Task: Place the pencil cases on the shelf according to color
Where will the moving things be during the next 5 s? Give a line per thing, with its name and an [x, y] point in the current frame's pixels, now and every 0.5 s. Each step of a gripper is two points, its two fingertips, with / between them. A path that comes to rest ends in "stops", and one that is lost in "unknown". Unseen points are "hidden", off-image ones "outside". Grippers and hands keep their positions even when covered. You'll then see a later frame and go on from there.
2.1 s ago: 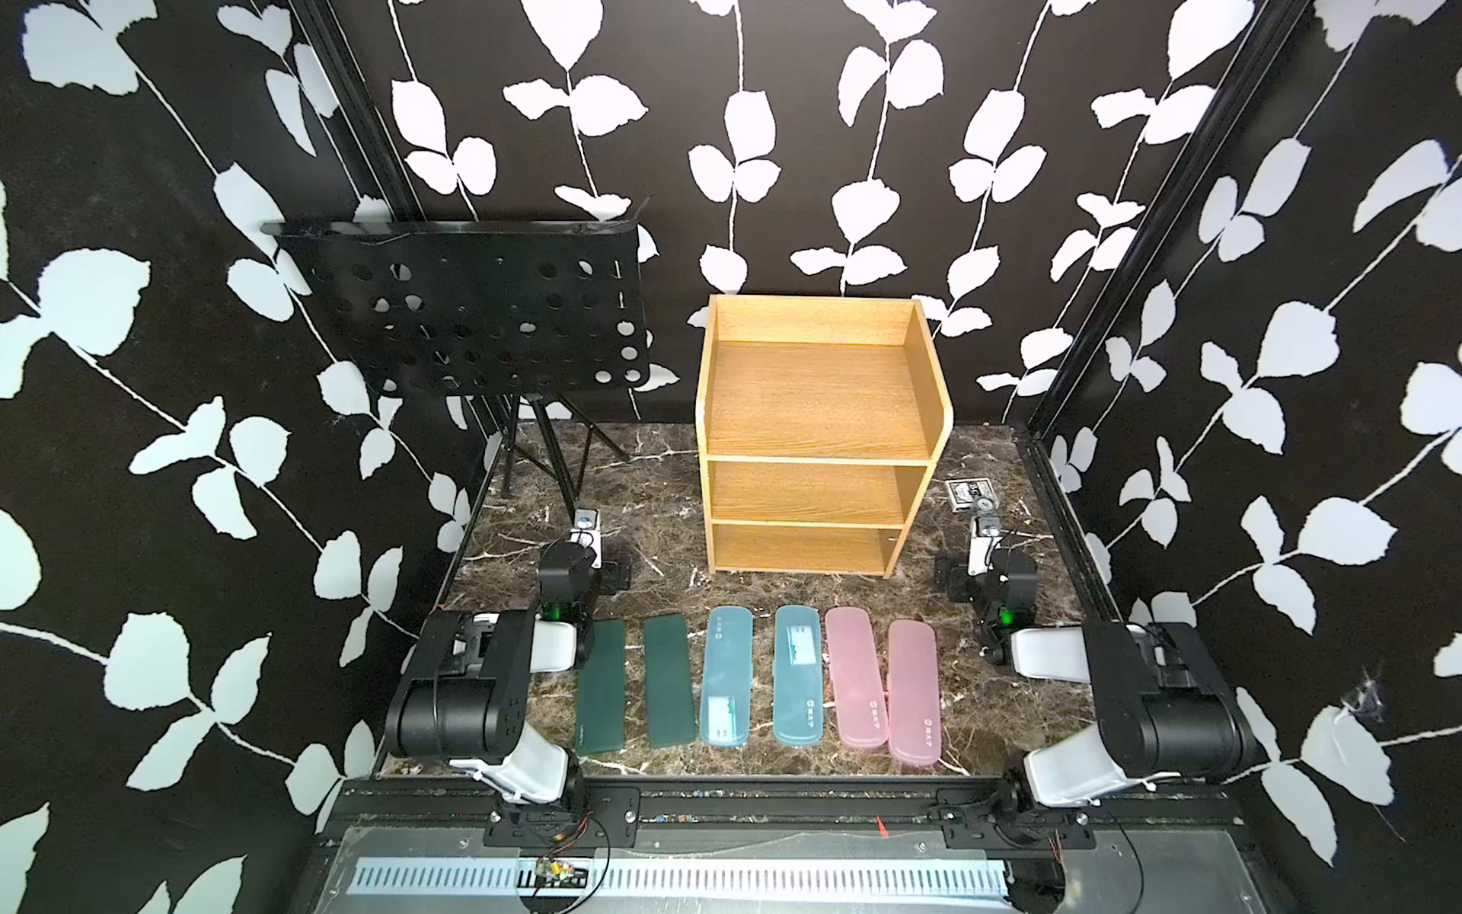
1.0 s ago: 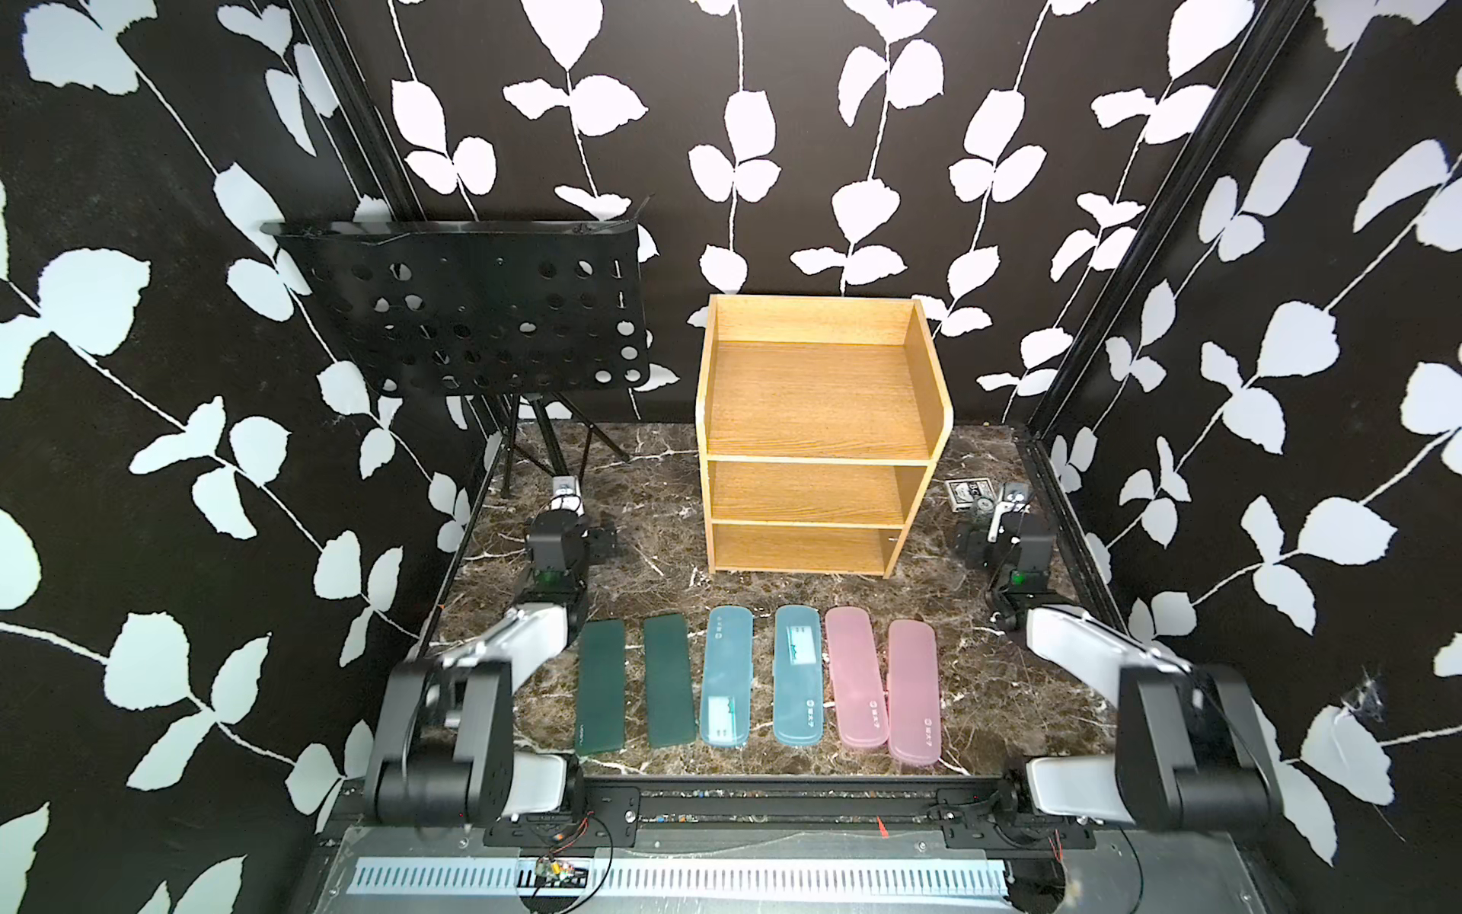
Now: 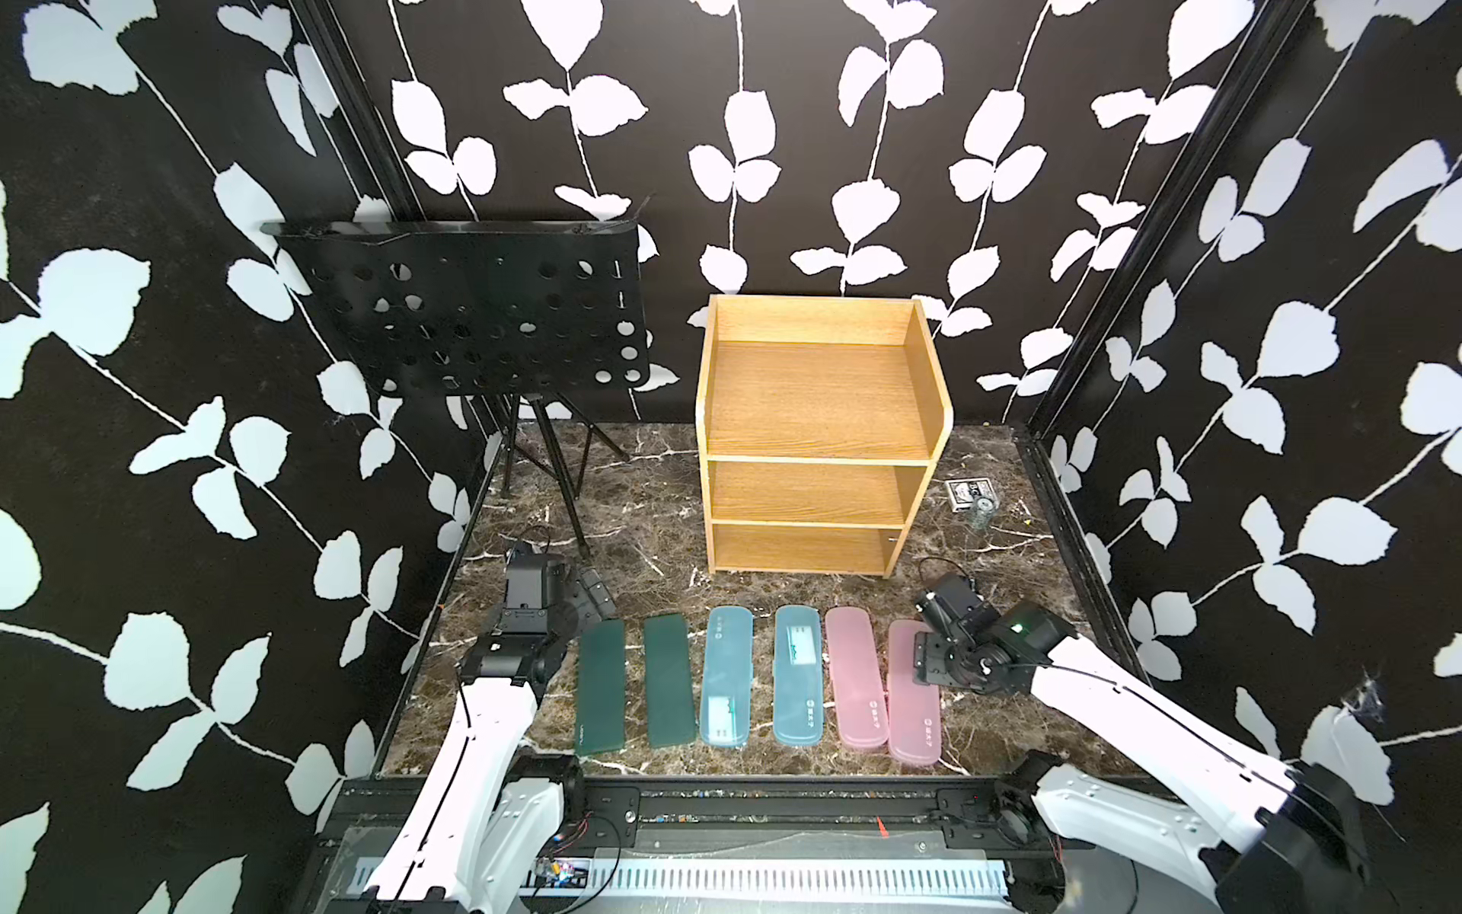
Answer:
pink pencil case: [914, 692] [914, 692] [923, 690] [914, 665] [914, 665] [914, 665] [915, 662] [892, 634] [860, 545] [876, 431] [877, 408]
robot's left gripper: [550, 617]/[602, 586] [568, 625]/[619, 595] [578, 627]/[629, 598] [580, 627]/[630, 597] [581, 624]/[631, 595] [584, 624]/[635, 595] [579, 613]/[631, 587] [575, 592]/[629, 565] [577, 572]/[631, 545] [596, 556]/[649, 534] [607, 556]/[659, 537]
robot's right gripper: [921, 663]/[974, 673] [886, 687]/[943, 696] [895, 679]/[947, 690] [887, 653]/[936, 656] [894, 681]/[952, 687] [885, 698]/[940, 704] [897, 699]/[942, 702] [881, 693]/[923, 688] [849, 611]/[892, 593] [862, 481]/[912, 475] [843, 448]/[890, 446]

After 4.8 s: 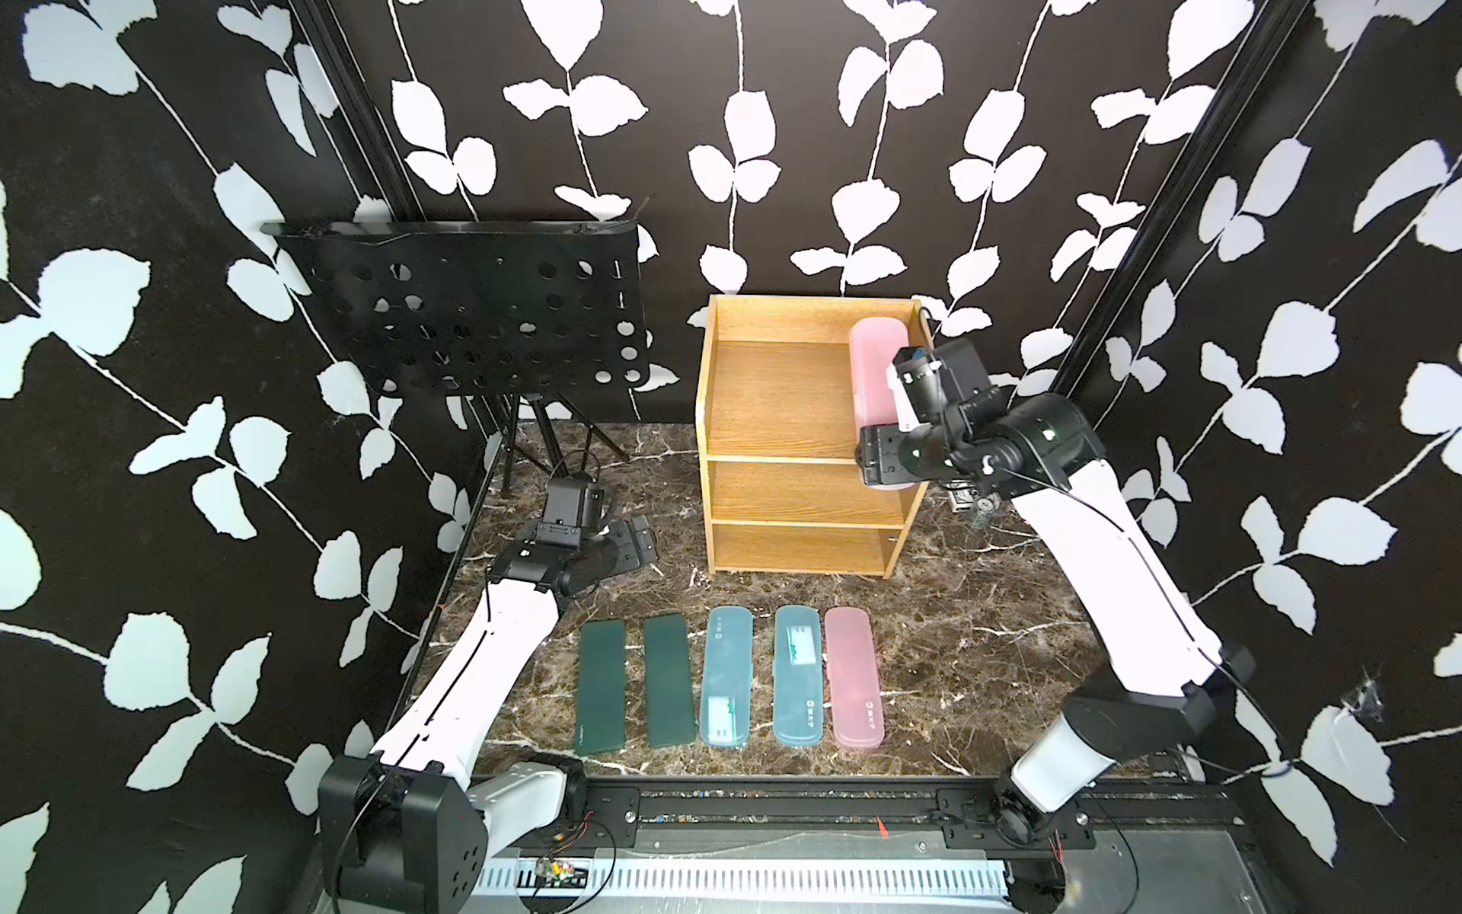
robot's left gripper: [602, 557]/[655, 537] [614, 570]/[666, 552] [617, 579]/[667, 559] [621, 591]/[669, 569] [623, 594]/[670, 570] [617, 597]/[666, 574] [613, 600]/[663, 576] [612, 619]/[664, 596] [613, 619]/[665, 597] [610, 625]/[664, 604] [600, 622]/[655, 601]
robot's right gripper: [857, 455]/[906, 453] [843, 440]/[899, 439] [868, 410]/[924, 412] [865, 486]/[889, 486] [846, 468]/[875, 468] [870, 543]/[917, 542] [845, 679]/[904, 676] [832, 697]/[891, 694] [845, 706]/[903, 703] [839, 723]/[888, 717] [853, 701]/[897, 694]

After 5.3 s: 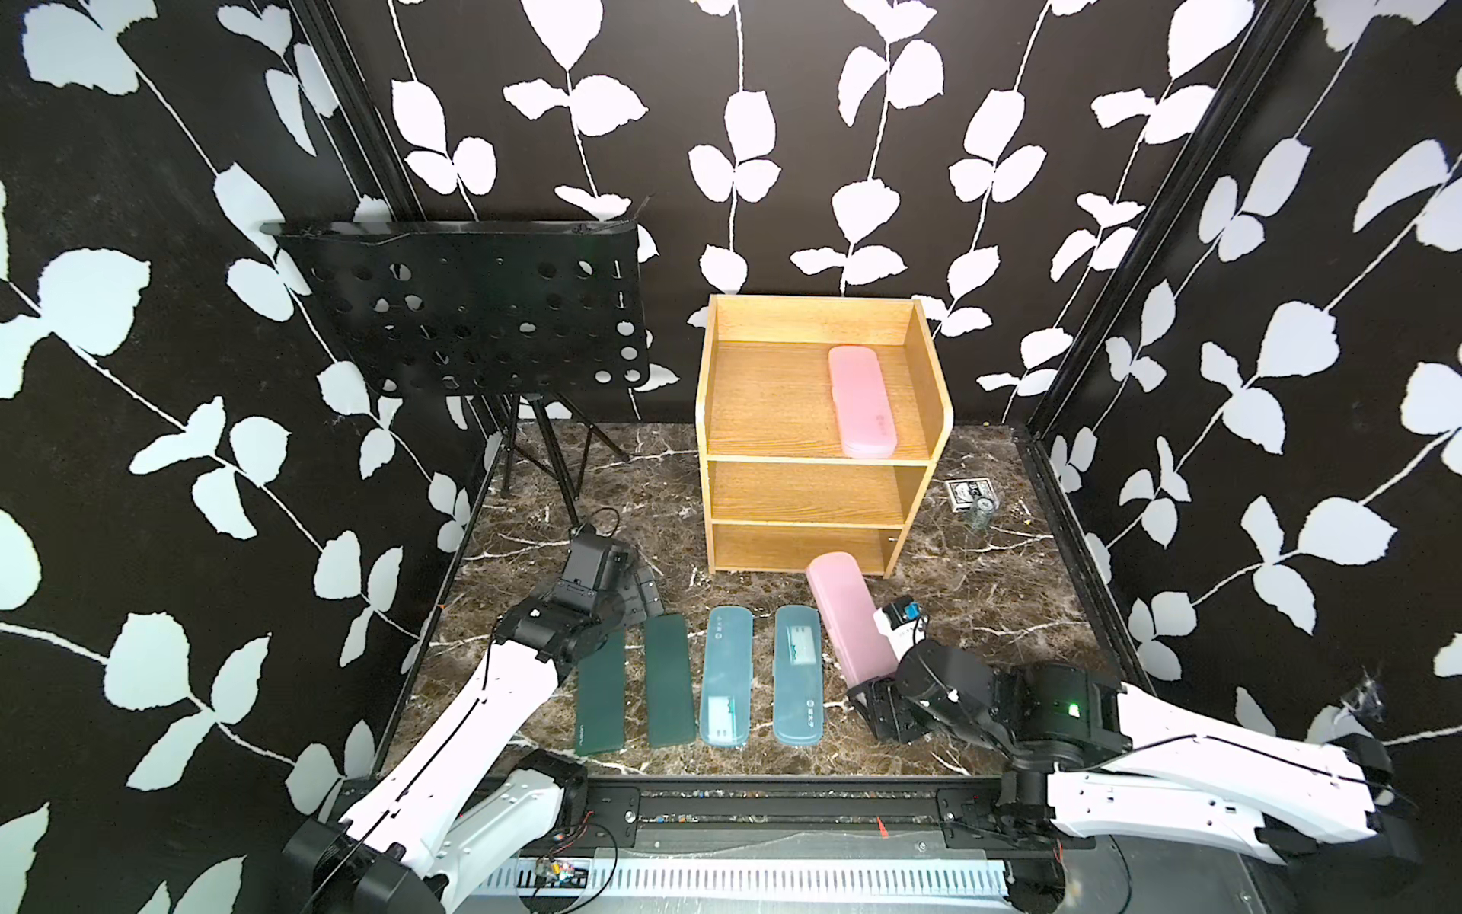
pink pencil case: [857, 631] [820, 482] [807, 410] [783, 397] stops
robot's left gripper: [598, 606]/[654, 585] [610, 600]/[664, 580] [621, 604]/[674, 586] [628, 621]/[681, 606] [631, 621]/[683, 606] [629, 616]/[682, 601] [632, 618]/[683, 602] [625, 614]/[678, 601] [622, 637]/[675, 620] stops
robot's right gripper: [851, 693]/[892, 678] [807, 554]/[855, 537] [783, 463]/[832, 459] [757, 430]/[808, 429] [758, 398]/[816, 397] [792, 467]/[802, 465] [764, 472]/[785, 468] [808, 572]/[852, 563] [771, 672]/[828, 661] [788, 697]/[845, 688] [792, 732]/[849, 718]

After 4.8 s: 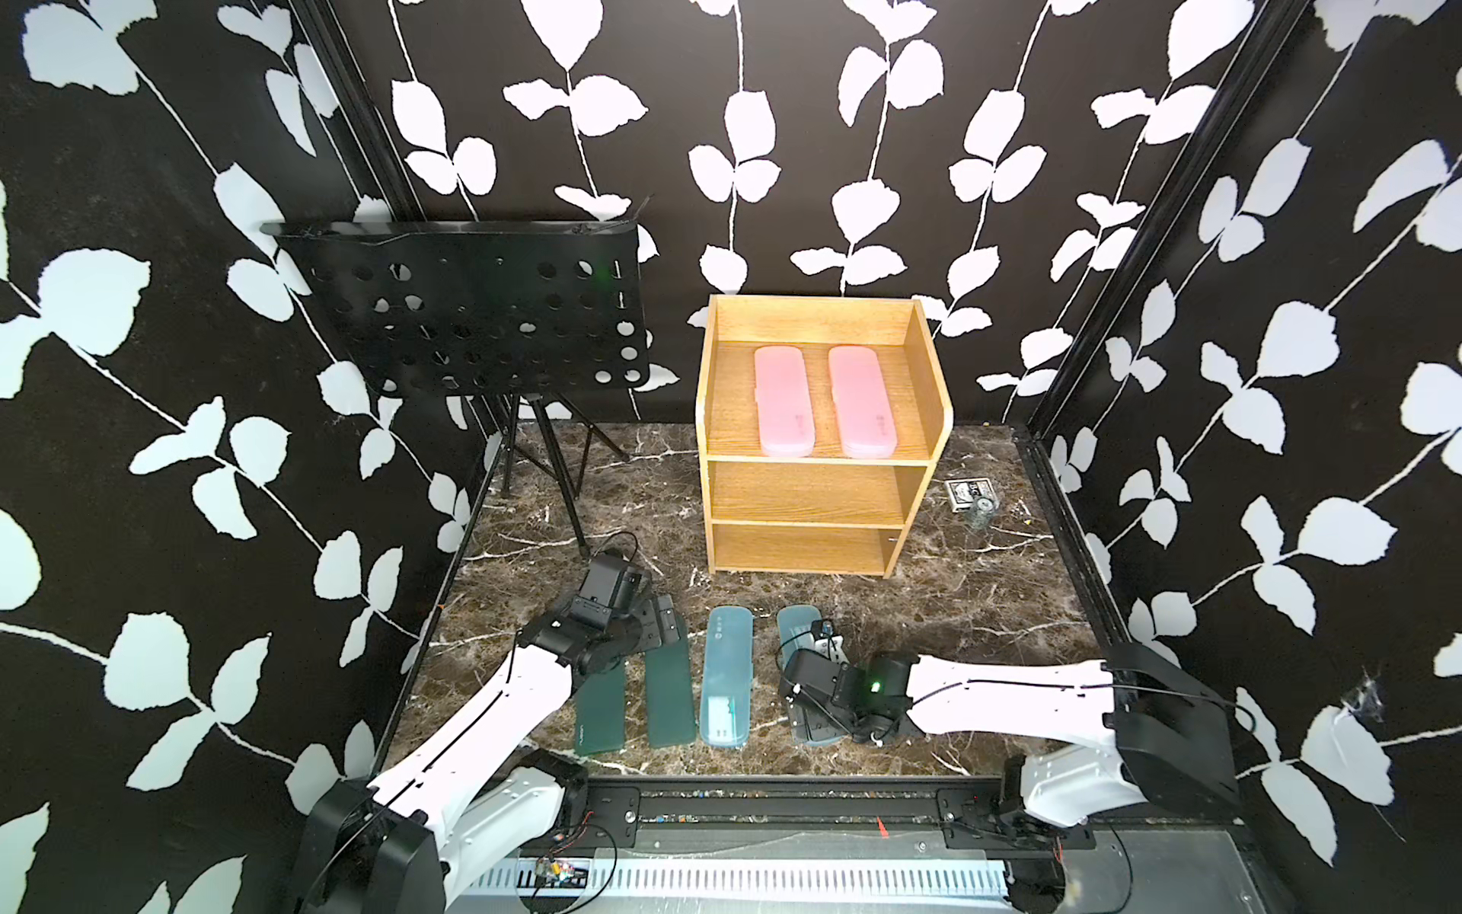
light blue pencil case: [806, 674] [804, 672] [845, 626] [844, 618] [842, 611] [841, 603] [839, 619] [837, 636] [834, 640] [849, 648] [854, 651]
robot's right gripper: [795, 712]/[852, 702] [794, 725]/[834, 719] [831, 689]/[874, 680] [823, 600]/[867, 595] [817, 571]/[867, 567] [834, 547]/[889, 546] [824, 657]/[881, 654] [812, 692]/[869, 689] [822, 681]/[849, 682] [847, 663]/[900, 659] [852, 663]/[894, 659]

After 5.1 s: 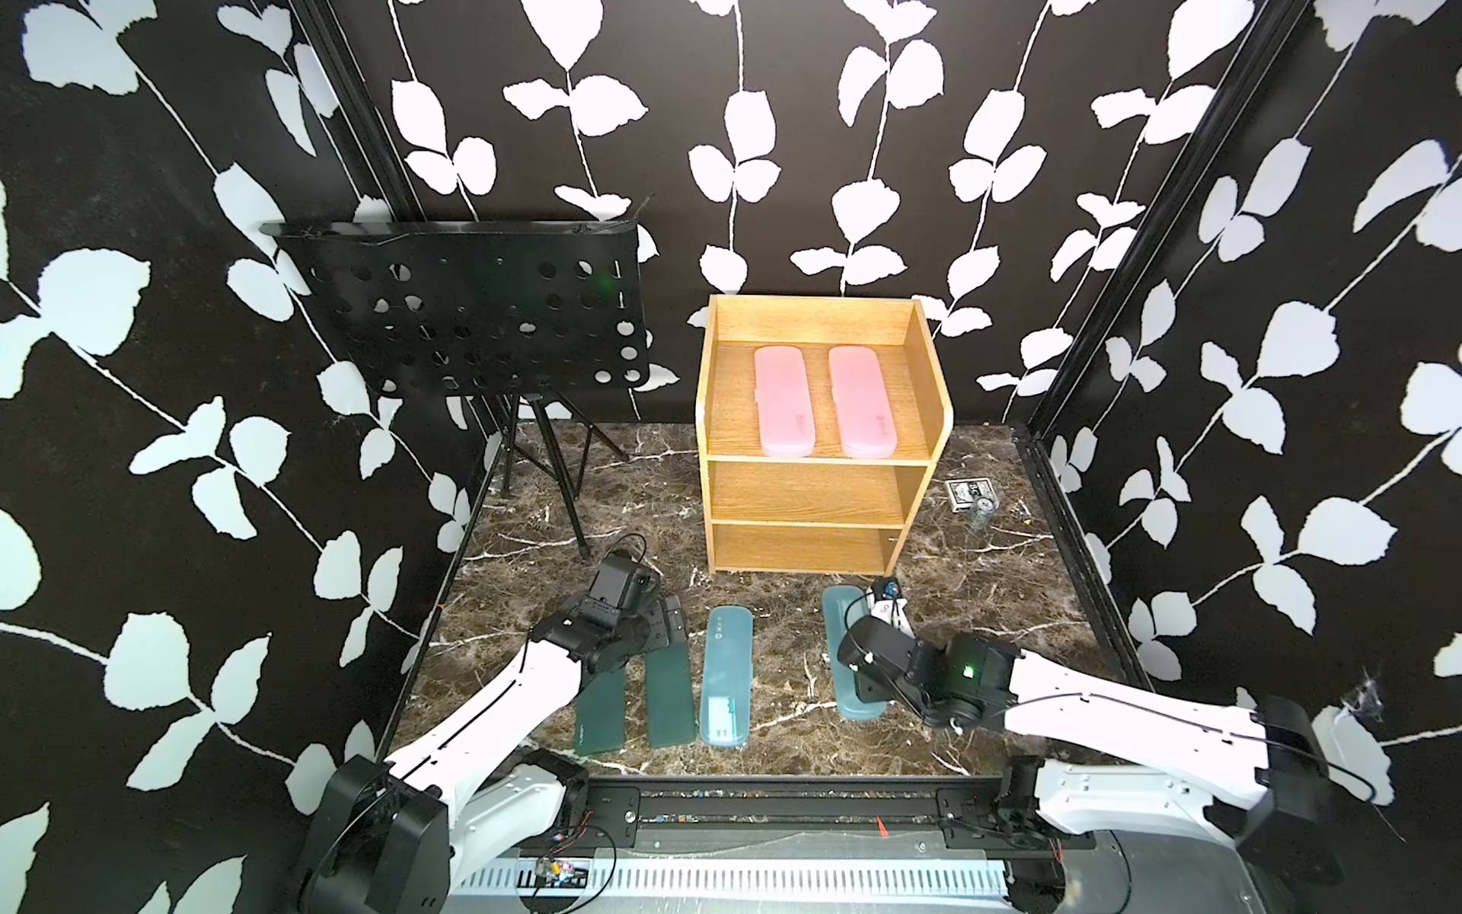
light blue pencil case: [854, 651] [854, 651] [868, 651] [868, 651] [866, 651] [868, 649] [868, 619] [854, 564] [841, 513] stops
robot's right gripper: [855, 657]/[886, 655] [819, 652]/[831, 651] [837, 646]/[877, 646] [866, 709]/[923, 707] [848, 708]/[905, 704] [857, 708]/[899, 704] [861, 683]/[905, 673] [843, 607]/[888, 603] [816, 553]/[869, 555] [836, 545]/[889, 549] [832, 583]/[848, 584]

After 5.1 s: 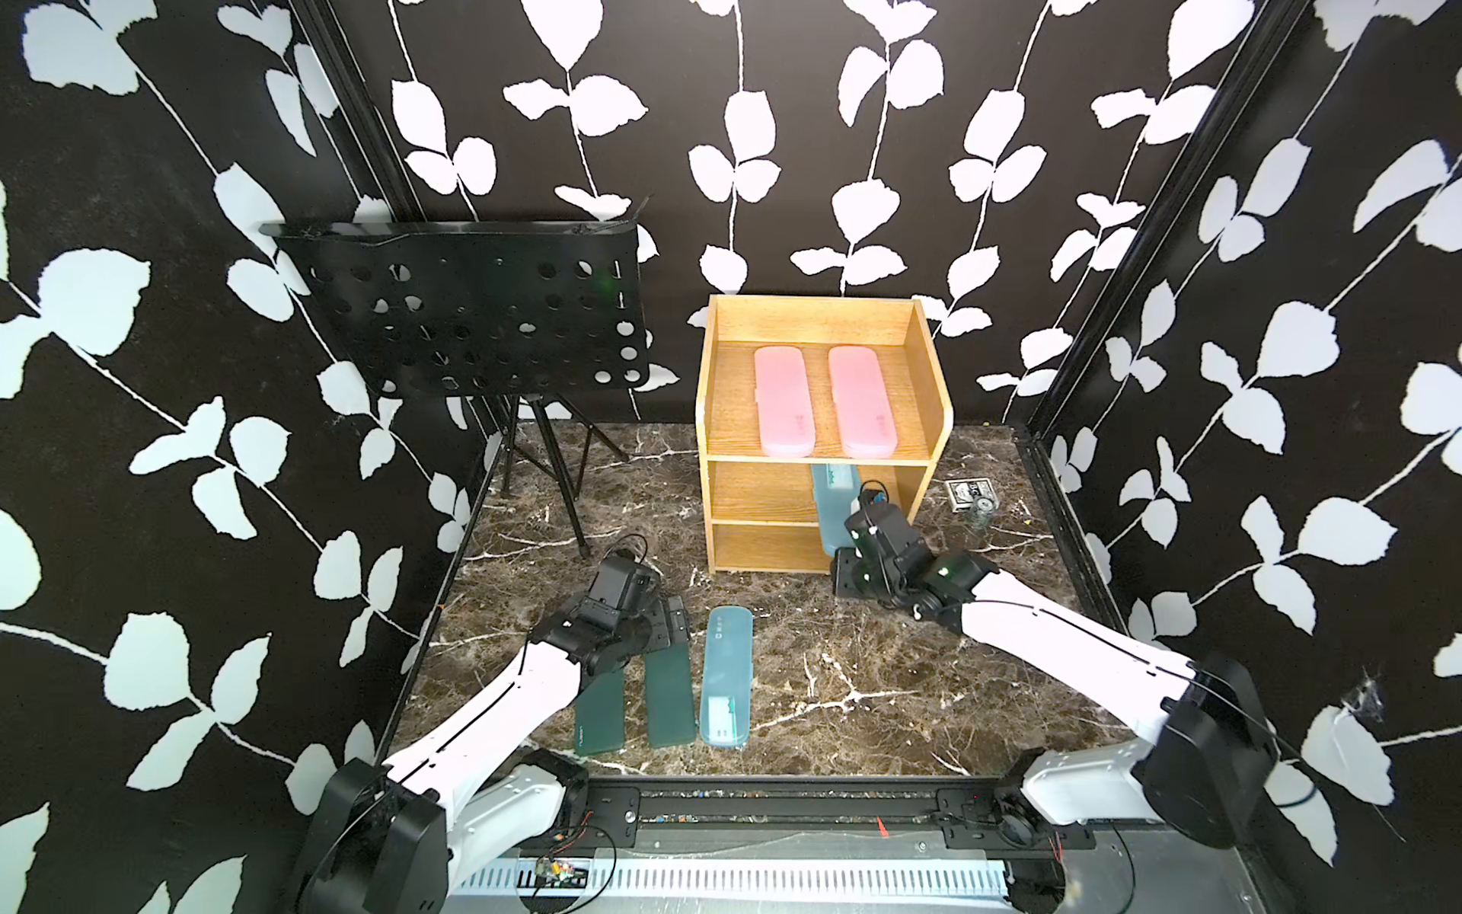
light blue pencil case: [726, 676] [726, 676] [726, 676] [726, 676] [726, 676] [726, 676] [790, 683] [797, 674] stops
robot's left gripper: [636, 631]/[688, 617] [630, 644]/[683, 630] [629, 645]/[681, 630] [623, 652]/[676, 637] [618, 648]/[672, 633] [618, 648]/[672, 633] [622, 648]/[675, 632] [620, 652]/[673, 636] stops
robot's right gripper: [830, 566]/[846, 568] [828, 542]/[847, 545] [820, 551]/[861, 558] [755, 674]/[811, 670] [707, 676]/[764, 669] [707, 677]/[763, 670] [782, 676]/[838, 671] [770, 671]/[826, 668] [768, 661]/[824, 653] [764, 723]/[822, 713] [775, 713]/[815, 710]

